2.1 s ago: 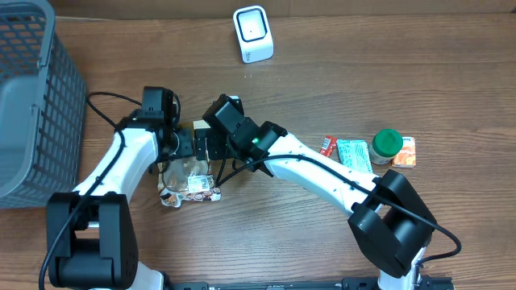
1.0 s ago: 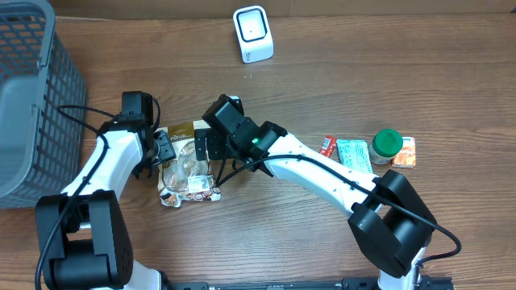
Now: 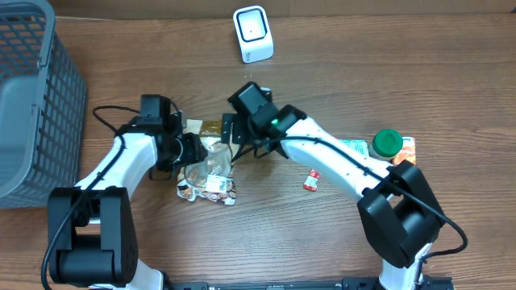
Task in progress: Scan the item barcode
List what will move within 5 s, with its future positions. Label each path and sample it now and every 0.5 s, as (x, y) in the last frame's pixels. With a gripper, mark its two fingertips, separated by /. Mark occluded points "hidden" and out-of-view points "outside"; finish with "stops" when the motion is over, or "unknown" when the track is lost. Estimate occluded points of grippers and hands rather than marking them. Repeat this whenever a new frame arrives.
cream and brown snack pouch: (209, 162) (213, 162) (213, 162) (222, 169) (233, 176) (240, 180) stops
robot's left gripper: (187, 160)/(205, 154) (184, 142)/(202, 138) (169, 142)/(187, 136) (194, 138)/(209, 136) (219, 149)/(231, 148) (230, 154)/(246, 155) (206, 159)/(230, 156) (194, 185)/(224, 179) (193, 196)/(222, 189) (199, 191)/(222, 185) (198, 200)/(220, 193)
robot's right gripper: (226, 132)/(263, 134) (231, 129)/(267, 133) (231, 129)/(267, 133) (232, 128)/(268, 132) (239, 127)/(276, 131) (245, 127)/(282, 131) (245, 126)/(282, 131) (244, 129)/(281, 134) (245, 135)/(282, 140) (245, 154)/(282, 156) (245, 164)/(280, 163)

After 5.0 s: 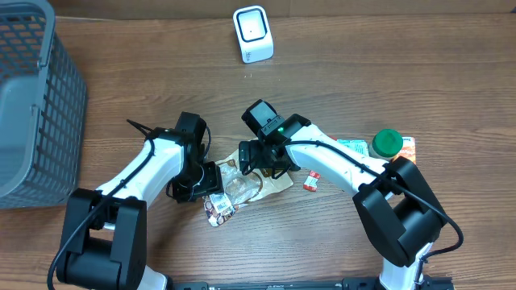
cream and brown snack pouch: (240, 180) (239, 178) (239, 175) (236, 173) (236, 172) (234, 171) (230, 170) (230, 169) (231, 168) (229, 169) (227, 169)
robot's left gripper: (198, 199)/(220, 193) (198, 199)/(220, 193) (198, 190)/(219, 185) (197, 190)/(219, 184) (196, 190)/(219, 184) (195, 190)/(219, 184) (191, 189)/(215, 183) (194, 184)/(217, 179) (195, 184)/(218, 179) (194, 184)/(217, 179) (188, 185)/(218, 179)
robot's right gripper: (245, 164)/(281, 163) (242, 168)/(277, 165) (236, 173)/(270, 171) (232, 171)/(258, 173) (233, 169)/(259, 171) (237, 166)/(258, 171) (234, 166)/(247, 170) (231, 172)/(253, 176) (228, 166)/(252, 170) (226, 170)/(246, 173) (227, 172)/(238, 174)

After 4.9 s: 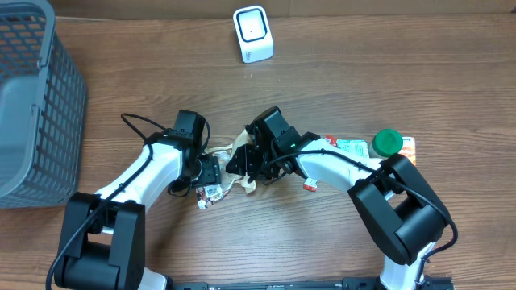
cream and brown snack pouch: (227, 168) (224, 170) (222, 171) (220, 171) (218, 171) (223, 170) (230, 166) (233, 162) (244, 140) (264, 65) (276, 16)
robot's left gripper: (191, 184)/(217, 179) (182, 188)/(218, 180) (169, 171)/(207, 163) (149, 172)/(187, 160) (142, 165)/(178, 151) stops
robot's right gripper: (227, 171)/(240, 173) (227, 175)/(236, 176) (227, 177)/(232, 177) (227, 177)/(232, 177) (227, 177)/(232, 177) (229, 181)/(234, 182) (240, 171)/(244, 173) (243, 167)/(248, 168) (257, 154)/(262, 154) (291, 85)/(298, 82) (298, 27)/(307, 24)

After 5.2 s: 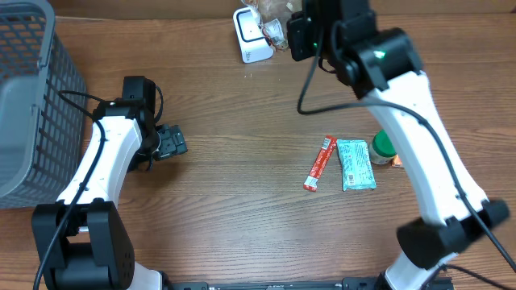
cream and brown snack pouch: (276, 12) hidden hidden hidden hidden (243, 17) (265, 34) (286, 52) (293, 118) (303, 155) (308, 163)
robot's right gripper: (295, 25)/(303, 22) (262, 18)/(269, 13) (261, 5)/(267, 1) (256, 12)/(262, 8) (253, 24)/(259, 21) (247, 36)/(252, 32) (257, 20)/(263, 16) (300, 38)/(308, 35) (297, 125)/(304, 123) (315, 157)/(321, 155) (317, 157)/(345, 145)

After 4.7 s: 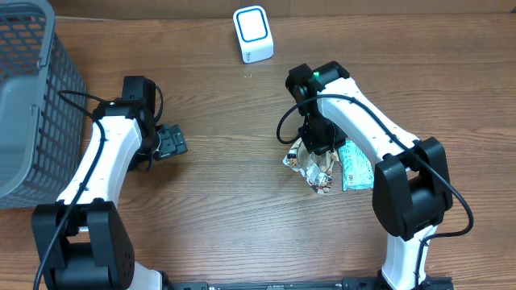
cream and brown snack pouch: (313, 161) (304, 165) stops
robot's right gripper: (325, 154)/(332, 151) (313, 157)/(349, 141) (306, 145)/(341, 130) (290, 115)/(325, 103) (289, 112)/(324, 100) (303, 76)/(348, 65) (356, 71)/(417, 60) (401, 137)/(465, 125) (407, 169)/(464, 163) (383, 158)/(435, 144) (359, 163)/(403, 151)

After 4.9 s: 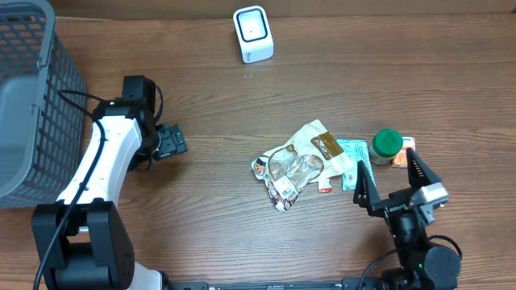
robot's left gripper: (141, 164)/(178, 150) (141, 164)/(178, 150) (141, 164)/(178, 150) (141, 164)/(178, 150) (141, 164)/(178, 150) (141, 164)/(178, 150) (129, 150)/(169, 134) (93, 156)/(140, 136) (100, 190)/(146, 172) (99, 174)/(143, 163) (93, 160)/(138, 159)
robot's right gripper: (363, 162)/(408, 149) (351, 169)/(391, 159) (362, 165)/(405, 159) stops

